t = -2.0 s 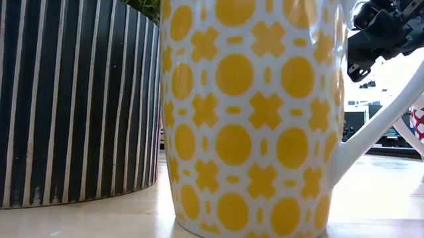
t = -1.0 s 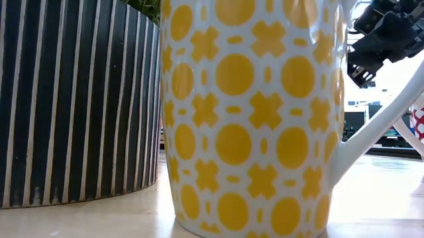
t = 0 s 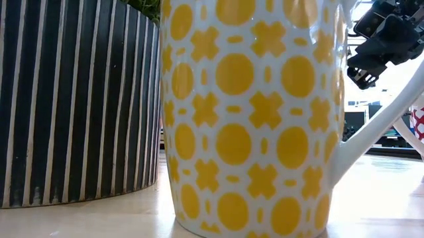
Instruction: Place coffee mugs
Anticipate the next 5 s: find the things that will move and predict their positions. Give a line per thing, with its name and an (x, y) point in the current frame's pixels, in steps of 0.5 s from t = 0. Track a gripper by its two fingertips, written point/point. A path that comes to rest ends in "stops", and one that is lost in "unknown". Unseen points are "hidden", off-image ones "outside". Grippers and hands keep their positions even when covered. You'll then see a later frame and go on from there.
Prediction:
white mug with yellow pattern: (258, 112) (258, 112) (259, 112) (261, 112) (268, 112) (292, 110) (299, 111) (280, 117) (261, 122) (240, 121) (232, 122)
robot's left gripper: outside outside (306, 17)/outside (319, 22)/outside (325, 10)/outside (323, 8)/(323, 6) (324, 25)/(324, 24) (315, 56)/(315, 56) (267, 80)/(267, 80) (236, 93)/(236, 93) (237, 92)/(237, 92)

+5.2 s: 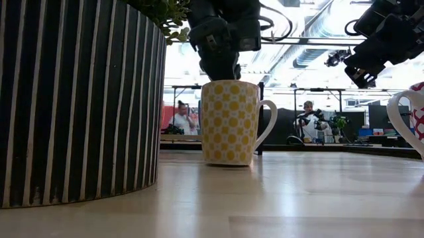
robot's left gripper: (237, 91)/(237, 91) (236, 91)/(236, 89) (228, 66)/(228, 61) (127, 7)/outside (77, 16)/(71, 8) (83, 72)/(81, 70) (88, 80)/(86, 77) stops
robot's right gripper: (354, 53)/(347, 62) (354, 53)/(347, 62) (354, 55)/(346, 64) (347, 60)/(341, 69) (325, 45)/(321, 52) (291, 40)/(288, 45) (283, 67)/(279, 73) (279, 80)/(271, 90) (276, 93)/(266, 104) (267, 99)/(259, 109) (268, 109)/(258, 117)

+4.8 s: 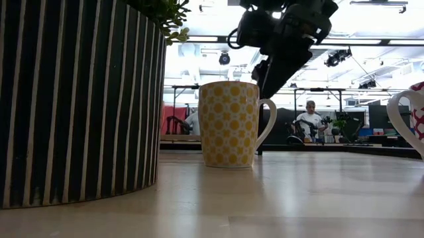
white mug with yellow pattern: (231, 124) (231, 124) (231, 124) (222, 95) (213, 65) (203, 36) (191, 55) (178, 74) (172, 89) (171, 100) (171, 105)
robot's left gripper: (91, 79)/(88, 77) (91, 78)/(88, 76) (91, 78)/(88, 76) (90, 79)/(87, 77) (82, 71)/(81, 69) (72, 75)/(70, 72) (72, 75)/(70, 72) (72, 75)/(70, 72) (73, 75)/(70, 72) stops
robot's right gripper: (265, 98)/(257, 108) (265, 115)/(256, 122) (263, 117)/(258, 122) (255, 120)/(255, 120) (244, 83)/(245, 84) (221, 38)/(221, 39) (198, 45)/(199, 46) (192, 72)/(193, 72) (188, 84)/(188, 84) (186, 97)/(187, 97) (188, 101)/(189, 101)

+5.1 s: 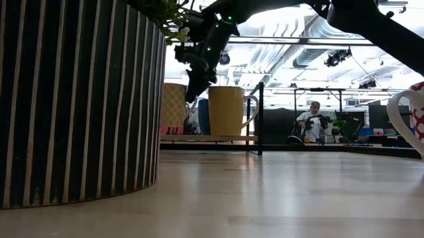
robot's right gripper: (188, 100)/(189, 101) (186, 106)/(186, 106) (185, 106)/(185, 106) (184, 105)/(186, 106) (184, 105)/(186, 106) (184, 92)/(186, 94) (222, 62)/(222, 66) (279, 62)/(274, 67) (348, 59)/(344, 66) outside outside/(419, 93)

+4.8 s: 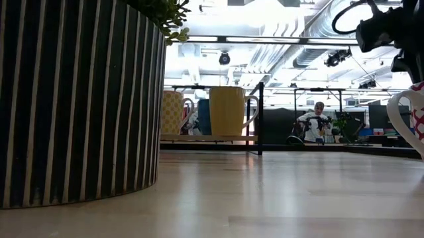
white mug with red lattice pattern: (423, 124) (421, 125) (420, 125) (405, 122) (363, 115) (309, 111) (255, 106) (246, 108) (248, 111) (249, 114) (249, 118)
robot's right gripper: outside outside/(423, 95) outside (420, 128)/(420, 129) (354, 119)/(354, 119) (287, 87)/(287, 87) (248, 108)/(248, 108) (247, 107)/(247, 107) (247, 115)/(247, 115) (247, 118)/(247, 118) (248, 121)/(248, 121)

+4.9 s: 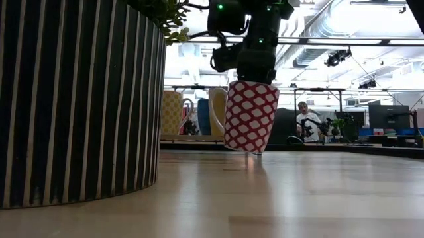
white mug with red lattice pattern: (248, 117) (249, 123) (249, 123) (248, 123) (249, 125) stops
robot's right gripper: (248, 120)/(248, 120) (249, 125)/(249, 125) (249, 125)/(249, 125) (248, 124)/(248, 124) (248, 124)/(248, 124) (248, 124)/(248, 124) (246, 117)/(246, 116) (251, 83)/(250, 83) (323, 54)/(319, 57) (394, 9)/(382, 20) outside

